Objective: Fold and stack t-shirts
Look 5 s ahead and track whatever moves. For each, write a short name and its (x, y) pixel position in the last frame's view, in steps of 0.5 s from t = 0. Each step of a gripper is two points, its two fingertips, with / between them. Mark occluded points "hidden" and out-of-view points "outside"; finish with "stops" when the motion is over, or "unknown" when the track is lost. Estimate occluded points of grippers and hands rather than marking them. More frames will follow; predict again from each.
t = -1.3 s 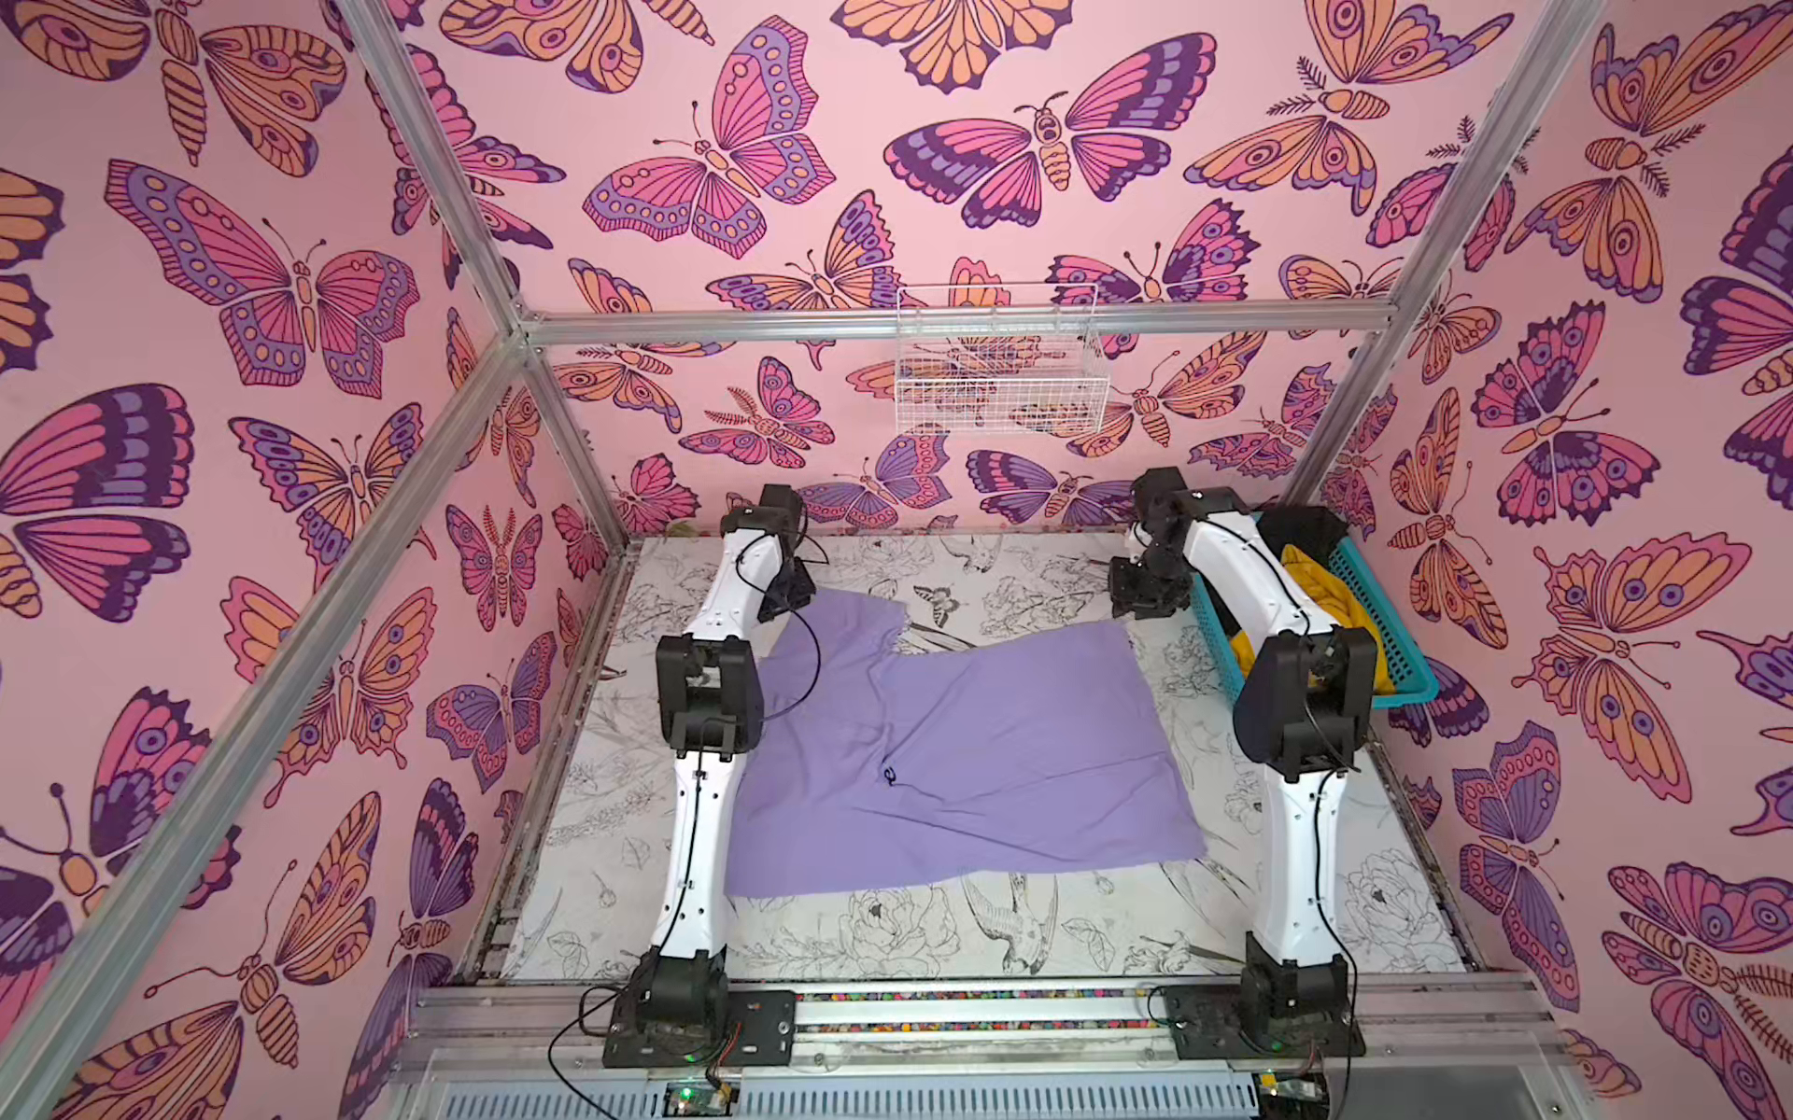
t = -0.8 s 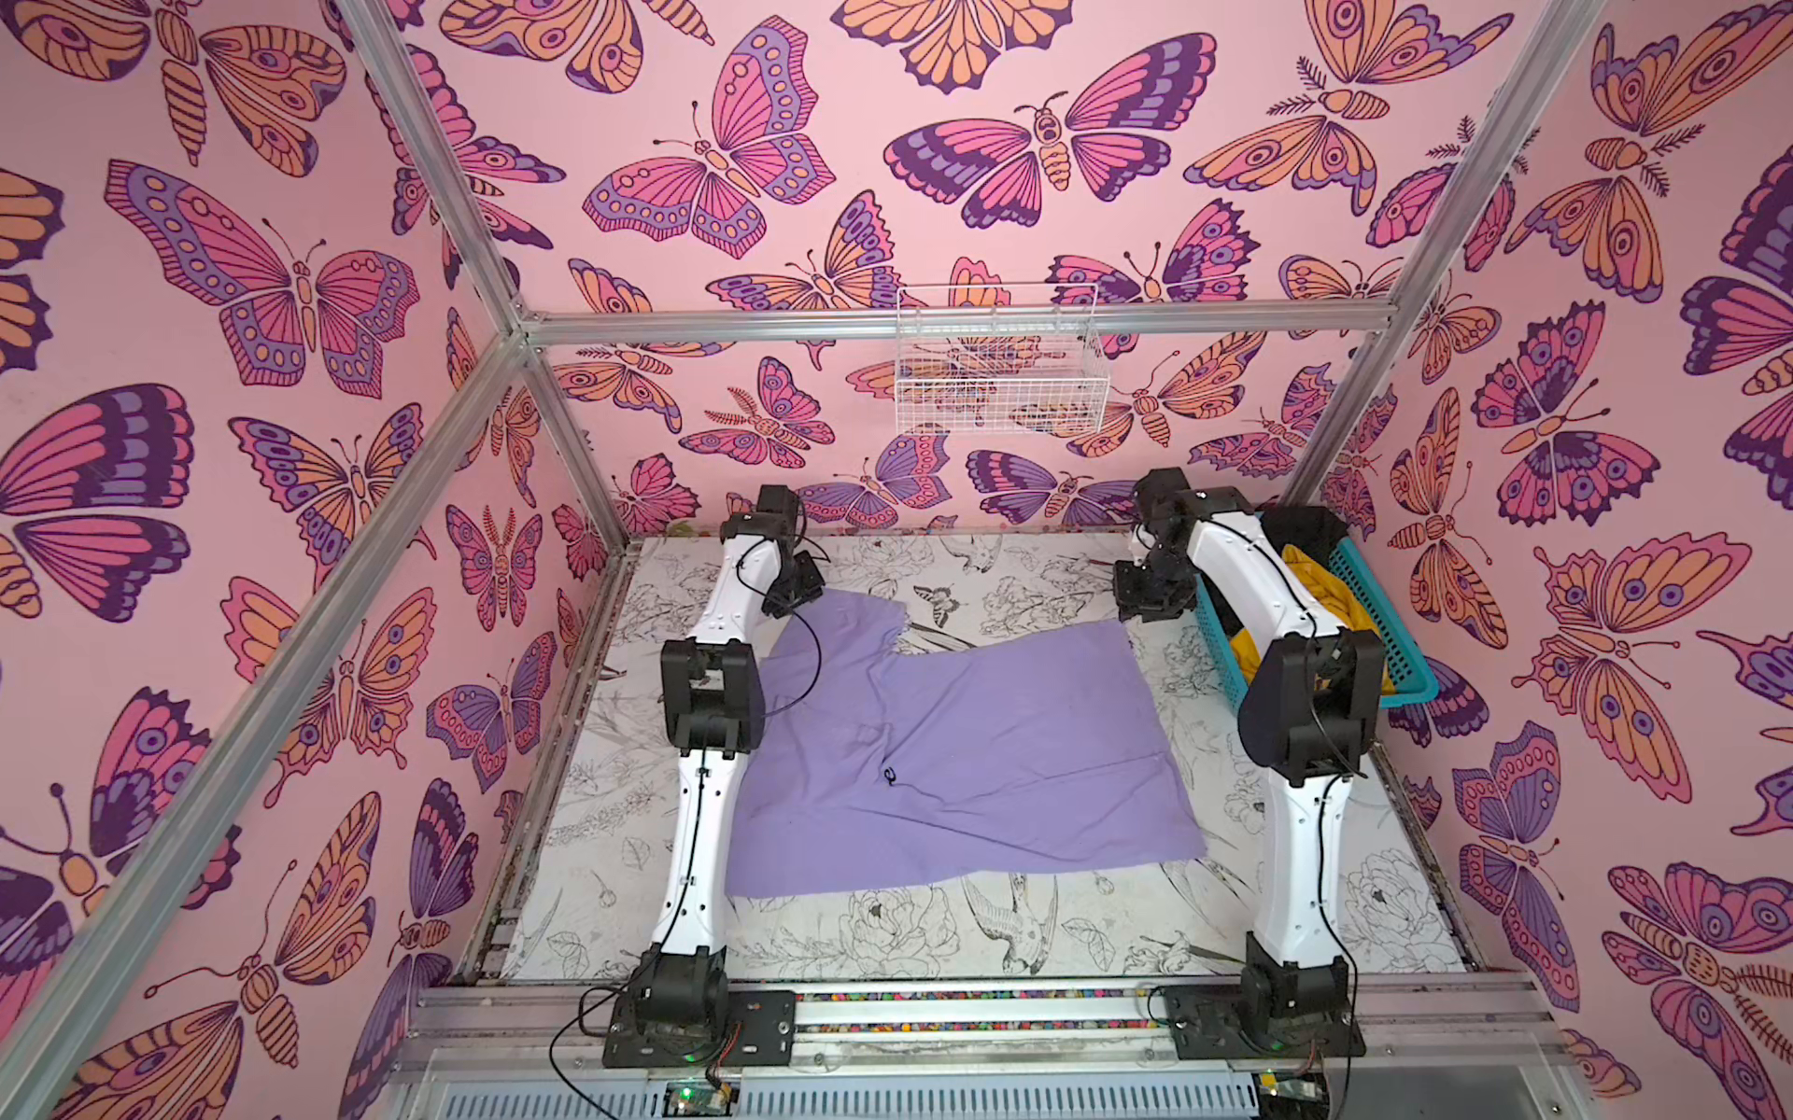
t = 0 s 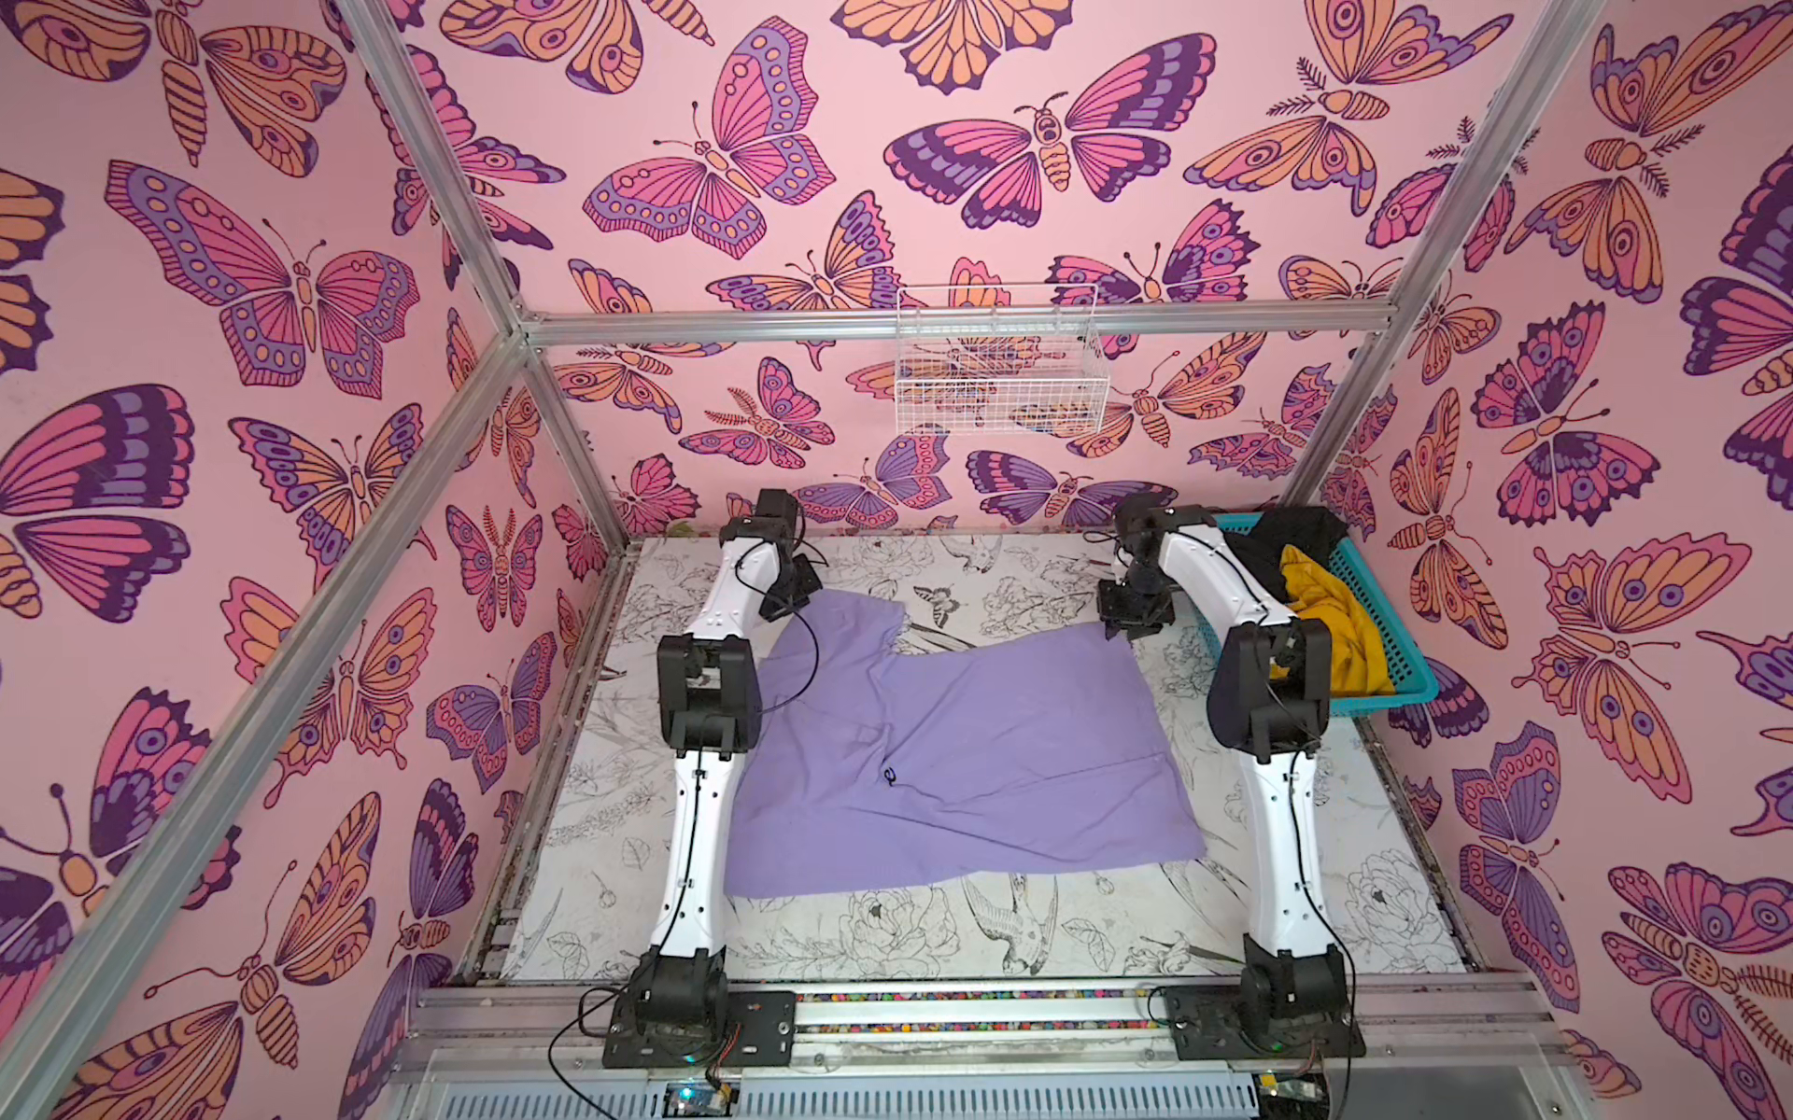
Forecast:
robot's right gripper: (1107, 635)/(1127, 636) (1106, 635)/(1127, 636) (1118, 620)/(1139, 623) (1112, 619)/(1132, 623) (1120, 586)/(1142, 590) (1118, 611)/(1139, 615) (1113, 618)/(1133, 622) (1110, 625)/(1126, 628) (1115, 626)/(1116, 626) (1115, 624)/(1117, 625) (1125, 605)/(1127, 605)

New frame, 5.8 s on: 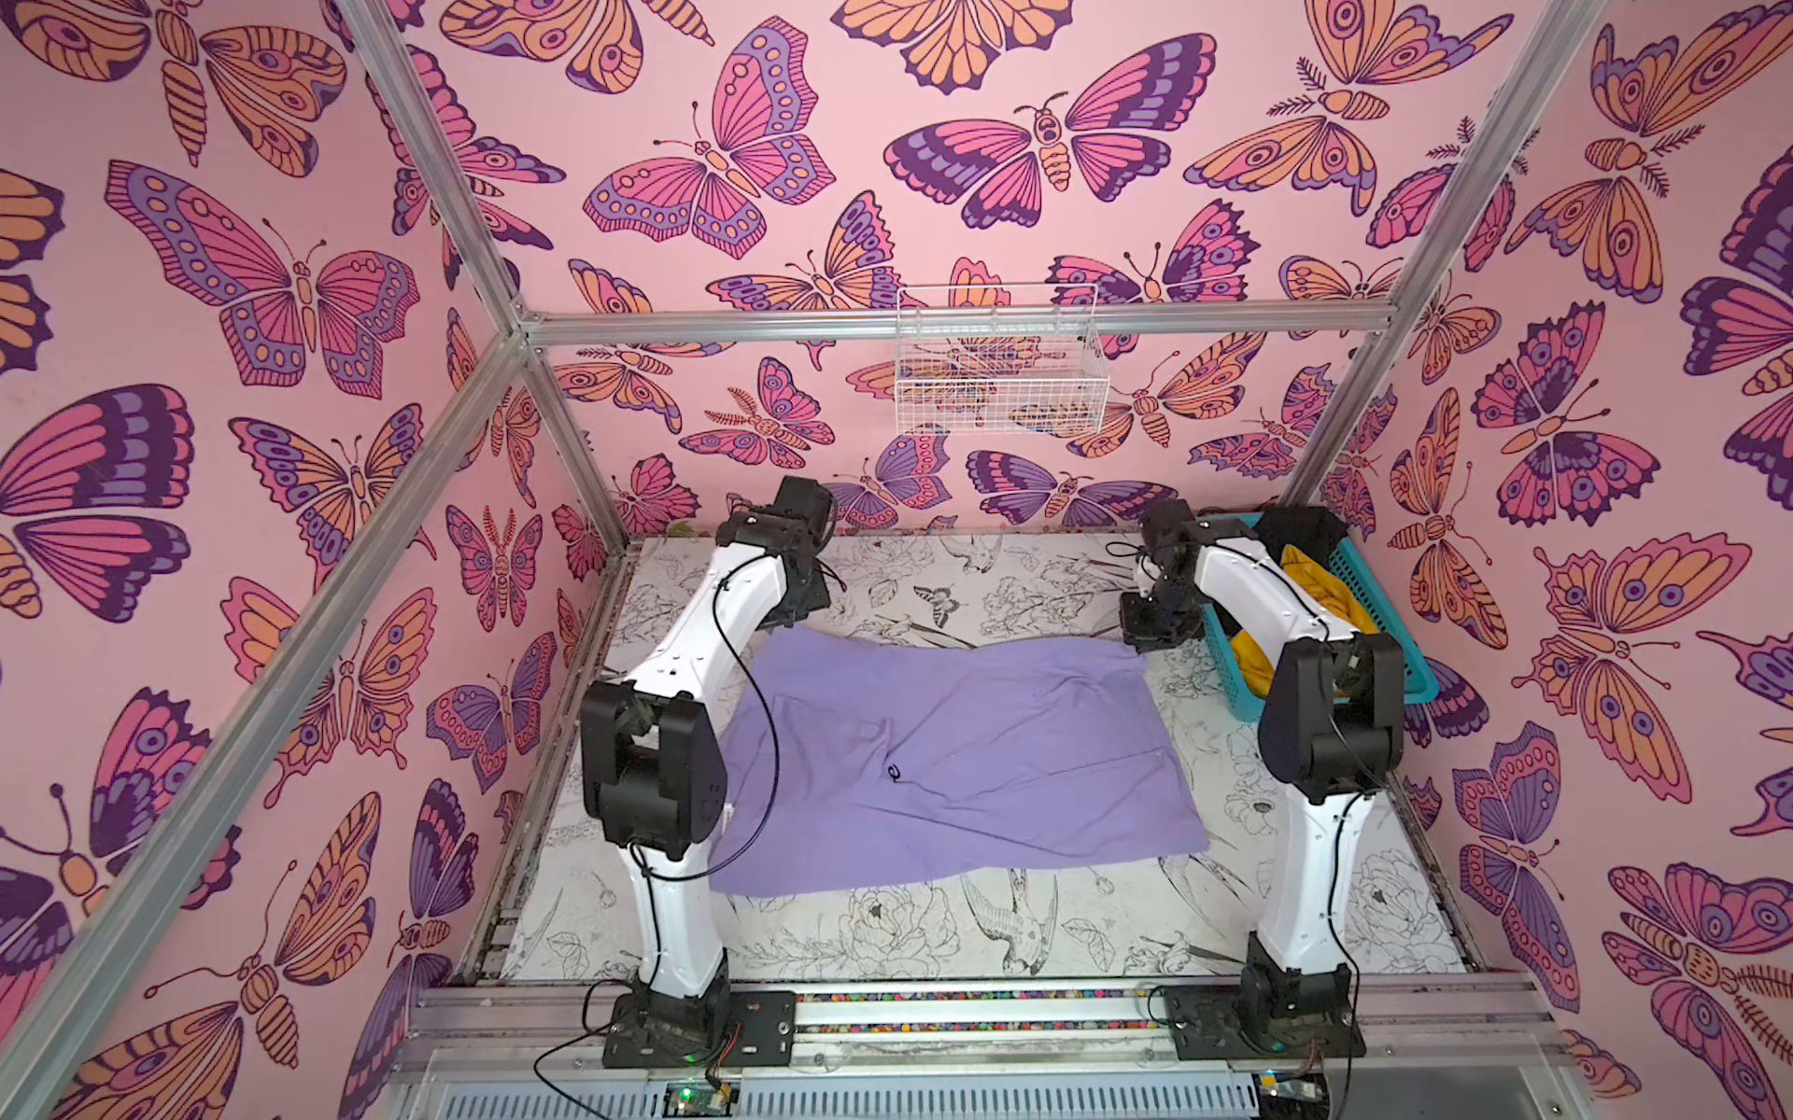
robot's left gripper: (786, 611)/(787, 610) (788, 677)/(789, 677) (772, 697)/(773, 696) (774, 742)/(778, 740) (785, 740)/(787, 739) (779, 764)/(782, 763) (784, 766)/(785, 766) (777, 780)/(818, 764) (780, 775)/(803, 766) stops
robot's right gripper: (1138, 648)/(1139, 649) (1147, 684)/(1148, 684) (1169, 730)/(1171, 730) (1156, 739)/(1184, 740) (1131, 698)/(1155, 700) (1137, 709)/(1162, 711) (1142, 715)/(1159, 717) (1141, 716)/(1148, 717) (1146, 696)/(1147, 696) (1140, 684)/(1142, 684) (1130, 660)/(1139, 660)

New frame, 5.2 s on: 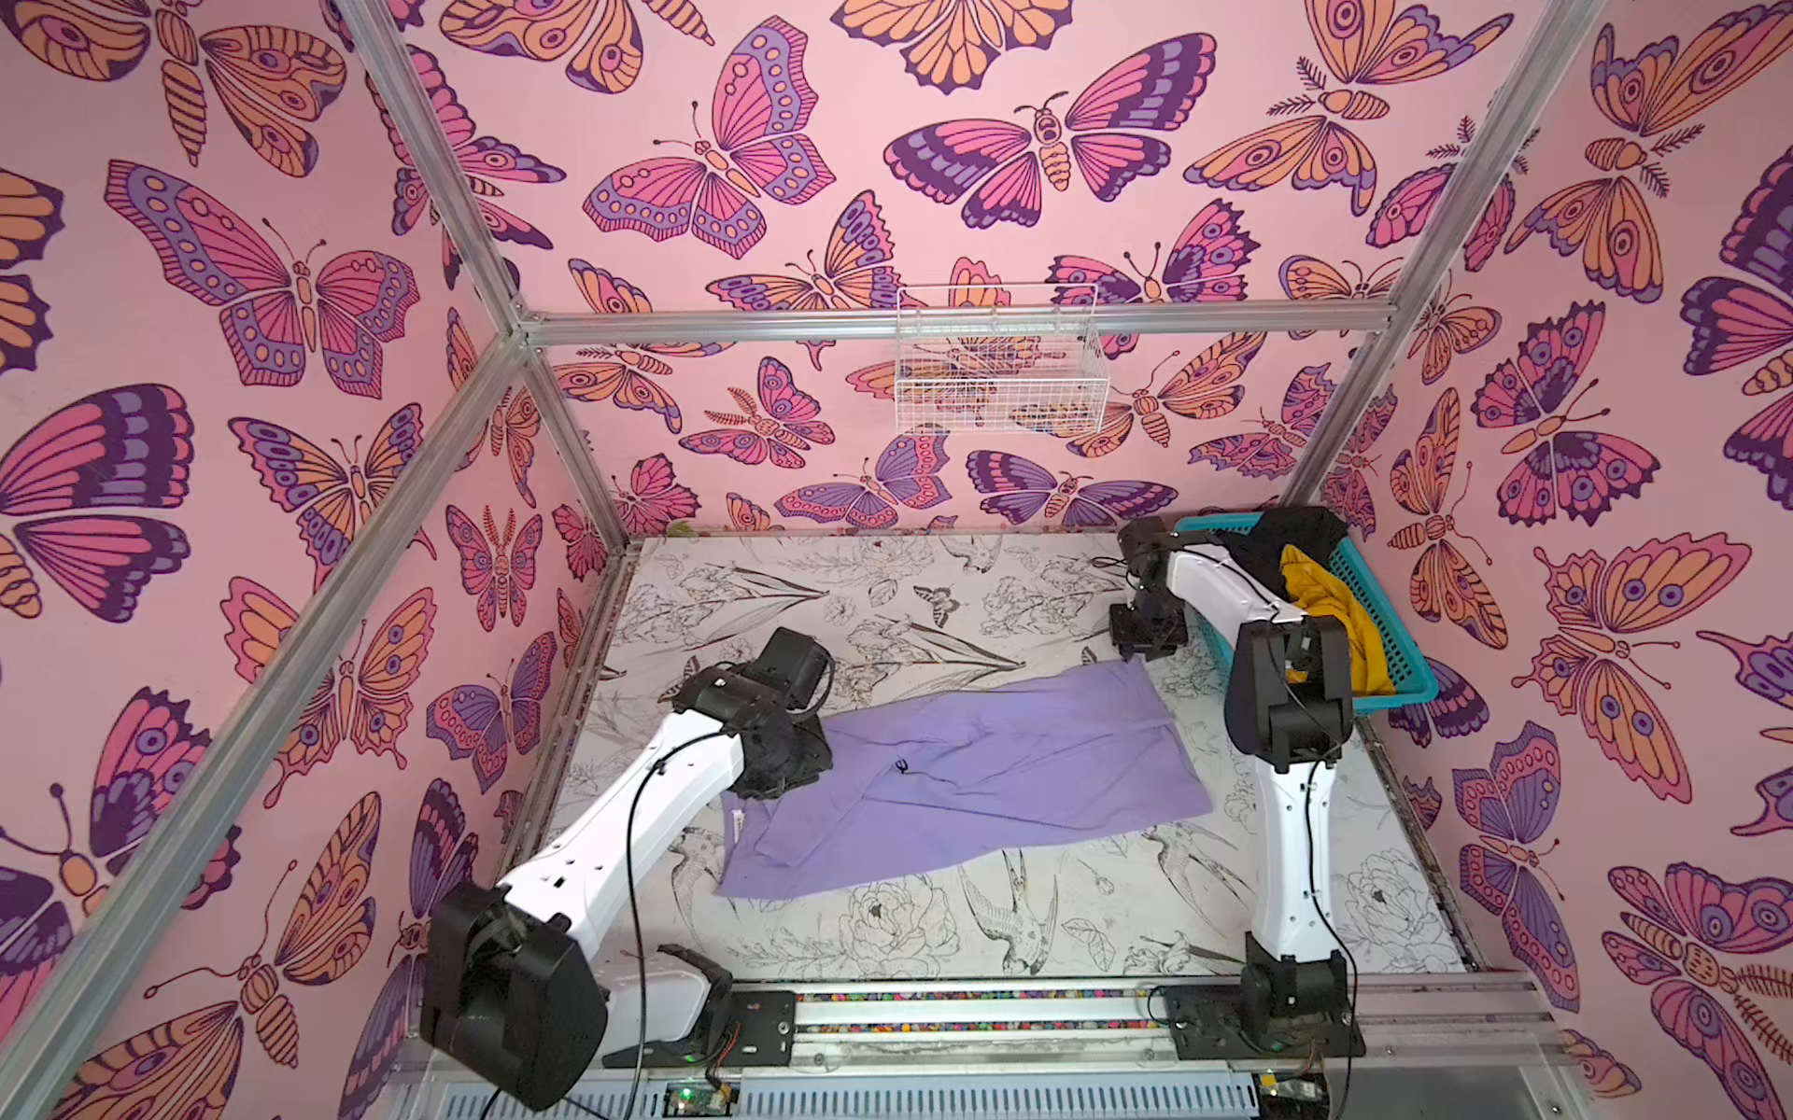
robot's left gripper: (790, 776)/(804, 771) (822, 750)/(847, 743) (817, 720)/(843, 714) (817, 725)/(839, 719) (831, 730)/(831, 730) (865, 758)/(865, 757) (922, 849)/(937, 845) (825, 802)/(841, 795) (758, 814)/(765, 809) (770, 794)/(780, 786) (730, 795)/(750, 772)
robot's right gripper: (1124, 657)/(1145, 658) (1124, 619)/(1150, 618) (1127, 640)/(1153, 639) (1132, 643)/(1158, 641) (1138, 641)/(1163, 640) (1139, 639)/(1163, 637) (1137, 645)/(1161, 643) (1063, 716)/(1084, 712) (1000, 779)/(1020, 775) stops

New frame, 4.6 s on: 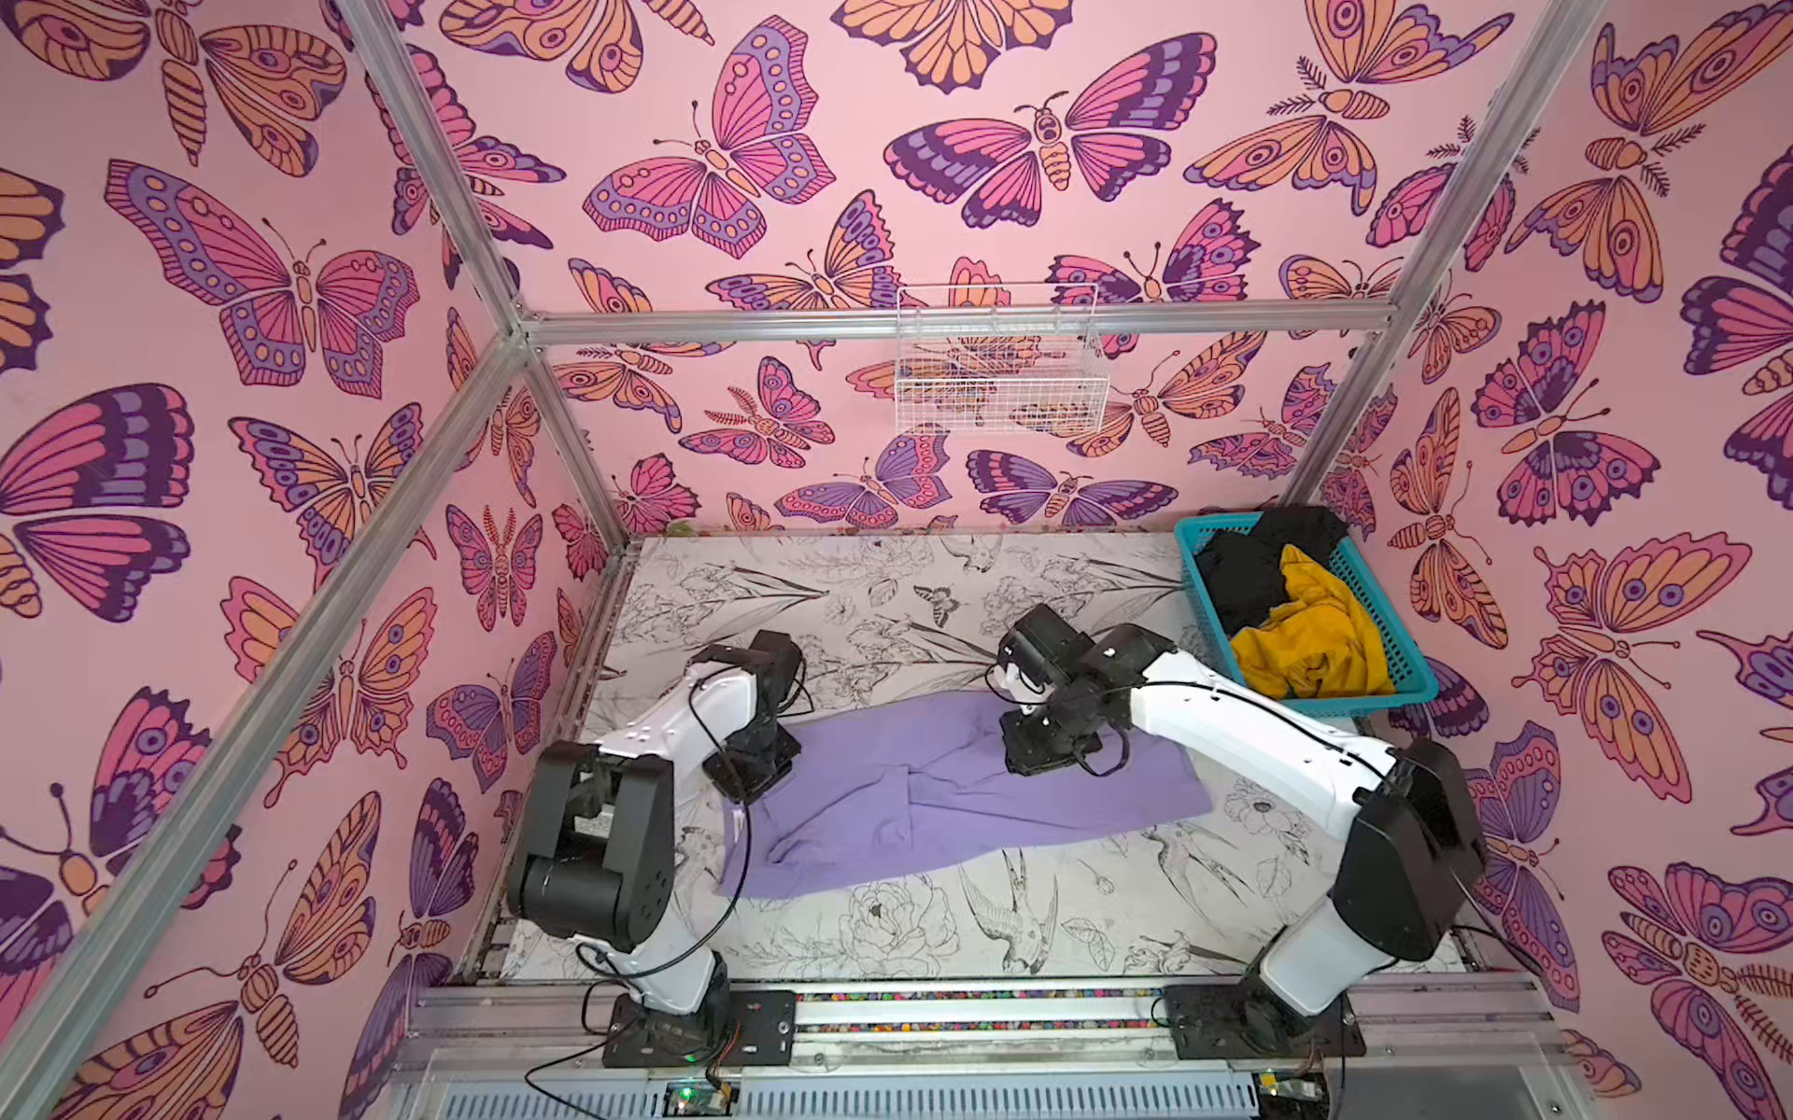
robot's left gripper: (750, 800)/(764, 789) (736, 784)/(754, 762) (741, 755)/(754, 740) (732, 751)/(744, 739) (736, 762)/(748, 751) (743, 753)/(752, 744) (745, 746)/(750, 741) (737, 735)/(738, 735) (730, 697)/(731, 696) (731, 761)/(739, 754) (742, 761)/(756, 748)

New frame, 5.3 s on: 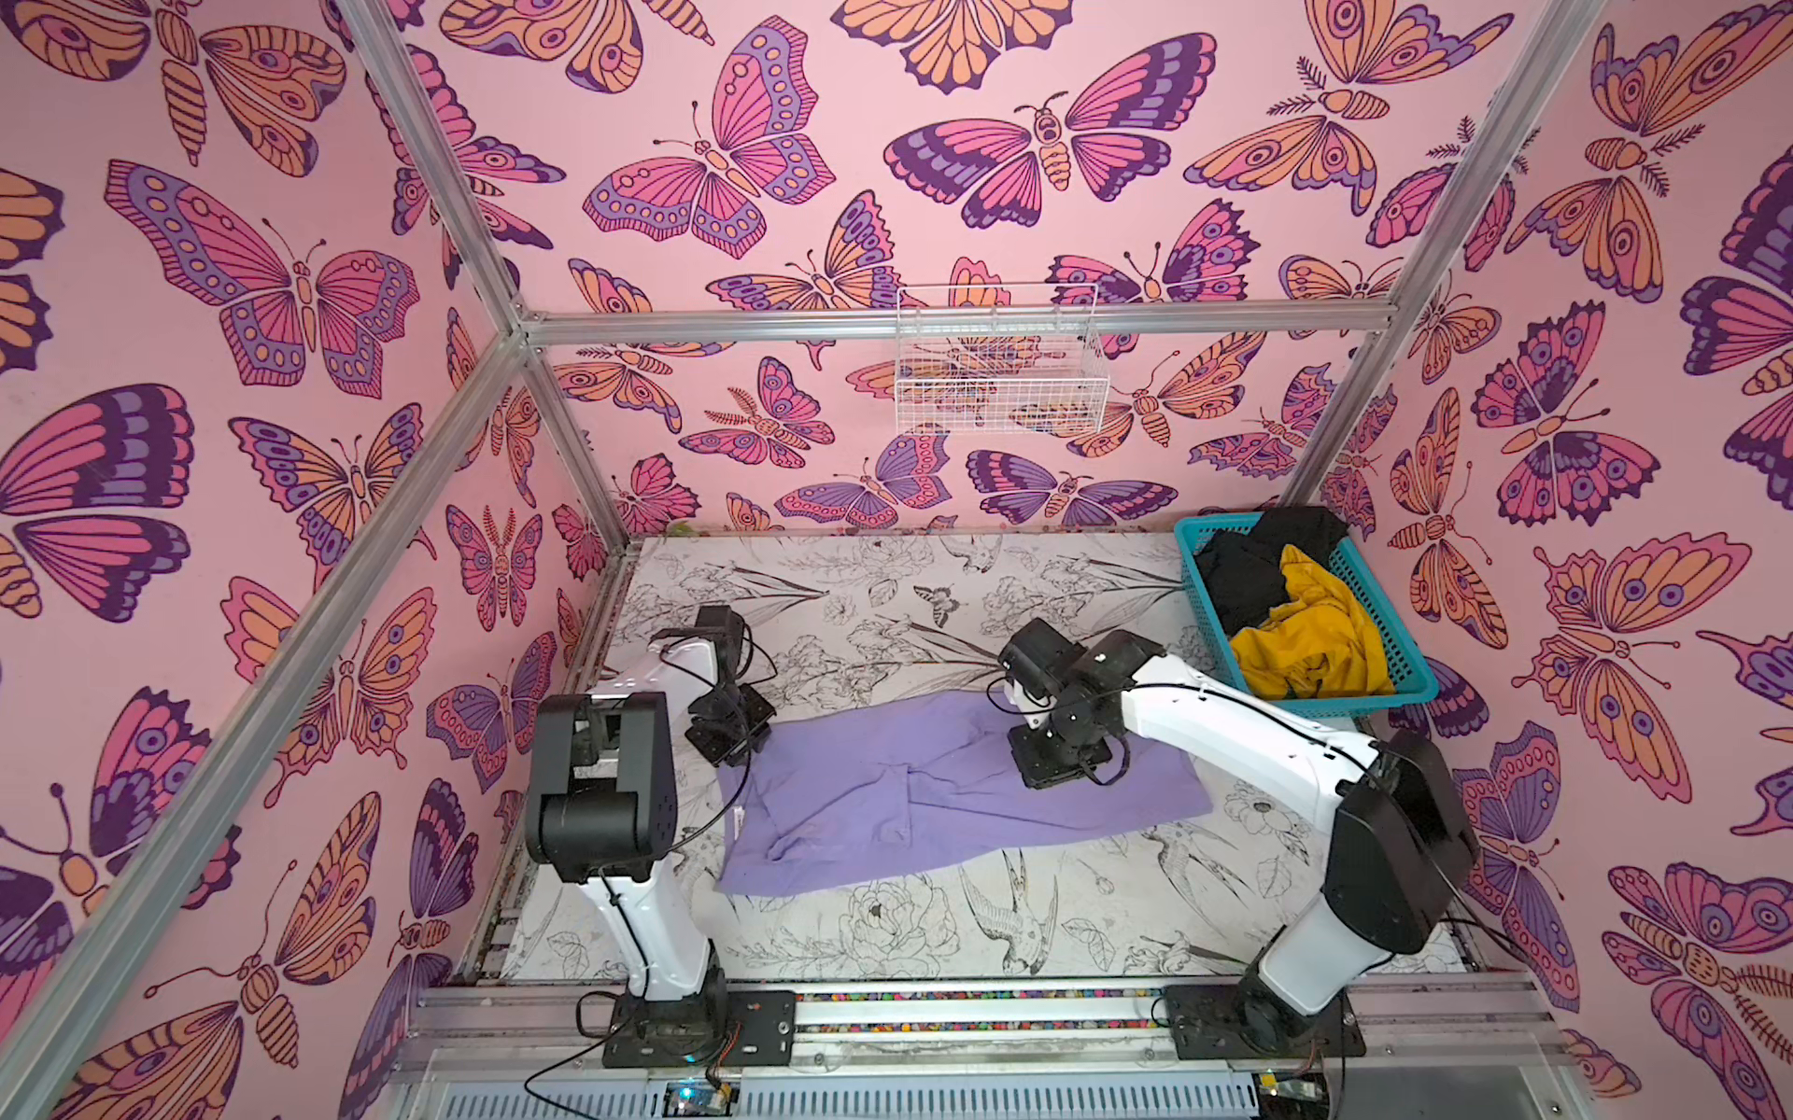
robot's left gripper: (745, 761)/(758, 750) (743, 758)/(755, 748) (738, 757)/(748, 749) (746, 751)/(755, 744) (750, 747)/(751, 747) (741, 719)/(741, 719) (741, 690)/(741, 690) (740, 748)/(756, 736) (755, 755)/(767, 746) (754, 750)/(755, 750) (744, 700)/(745, 699)

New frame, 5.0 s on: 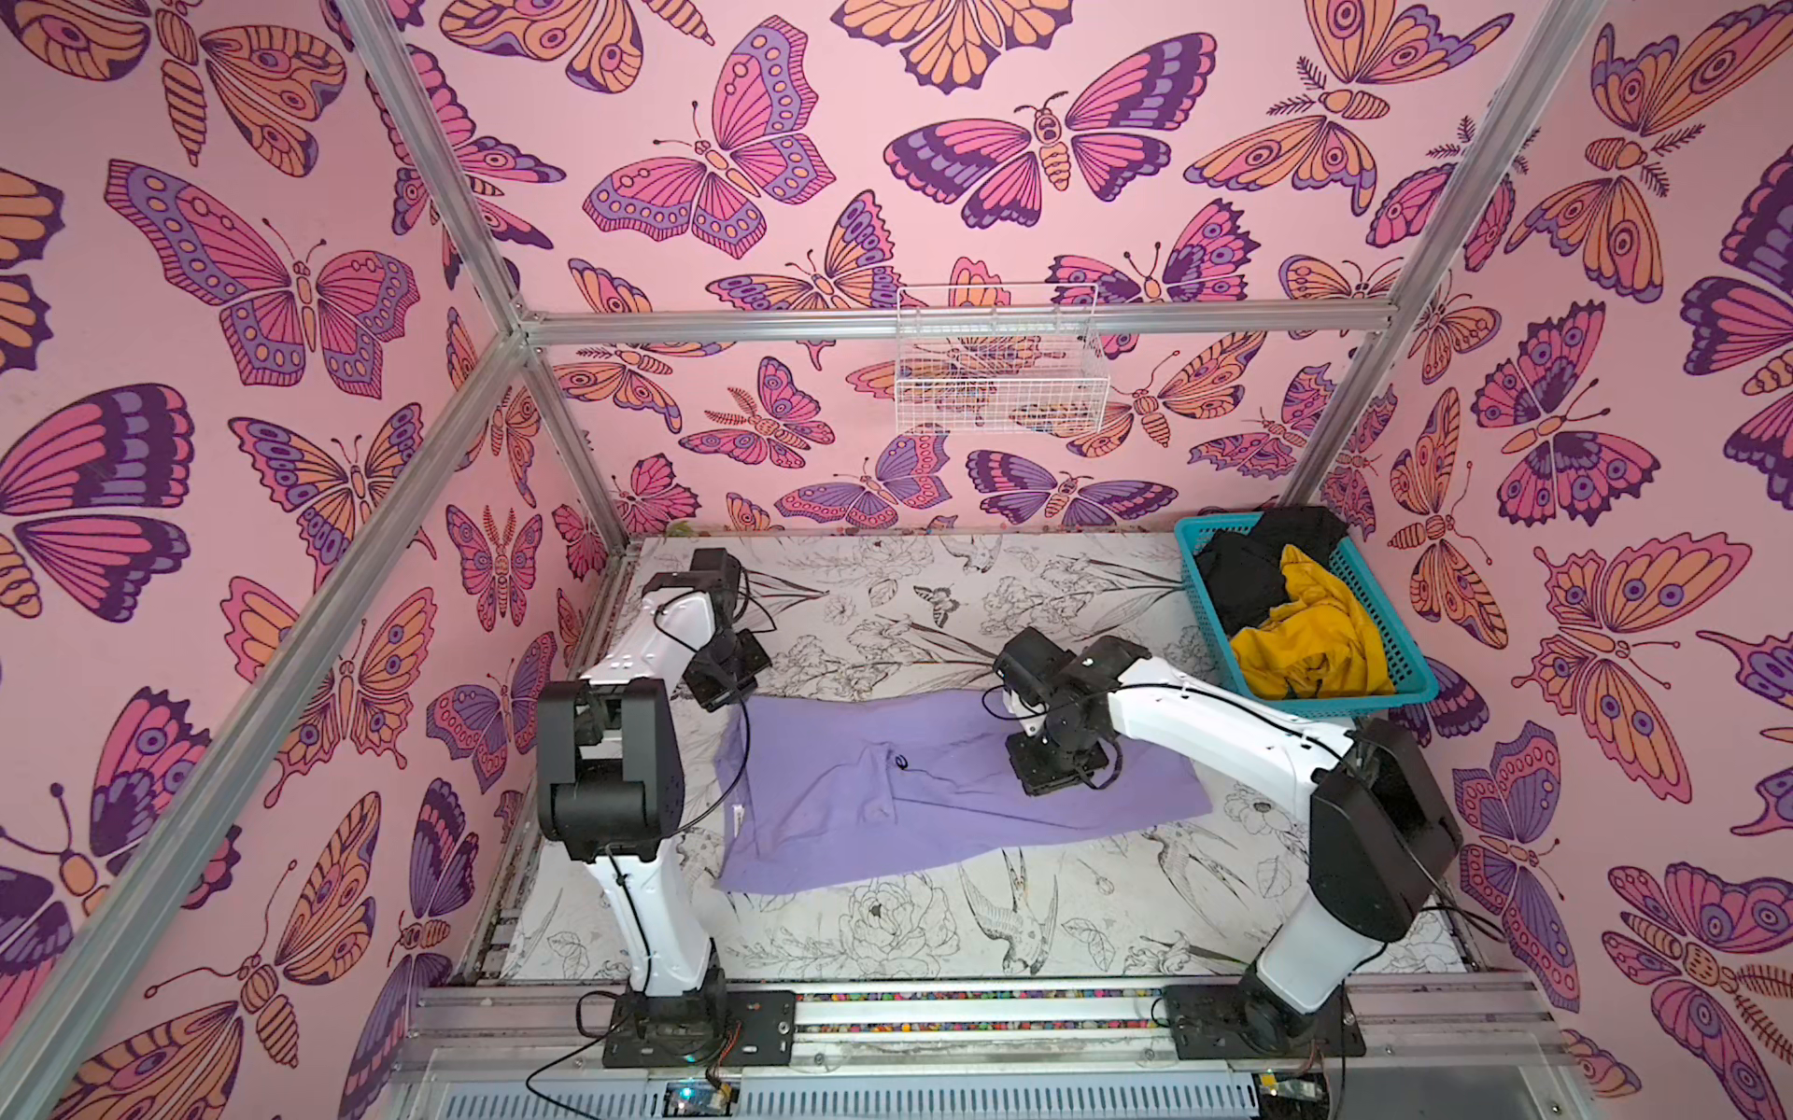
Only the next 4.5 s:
purple t-shirt: (958, 776) (958, 776) (958, 776) (958, 776) (955, 770) (938, 764) (943, 750) (972, 734) (997, 731) (1021, 731)
robot's left gripper: (744, 700)/(745, 699) (736, 713)/(756, 702) (747, 694)/(775, 673) (793, 784)/(813, 766) (799, 799)/(799, 798) (775, 775)/(776, 775) (774, 710)/(774, 710) (847, 636)/(848, 635) (929, 598)/(930, 597) (917, 545)/(947, 506)
robot's right gripper: (1026, 790)/(1046, 785) (1027, 792)/(1048, 785) (1070, 727)/(1091, 724) (1058, 706)/(1077, 705) (1053, 693)/(1074, 693) (1084, 752)/(1106, 752) (1079, 810)/(1101, 810) (990, 859)/(1014, 862) (959, 836)/(981, 840) (1022, 797)/(1044, 795)

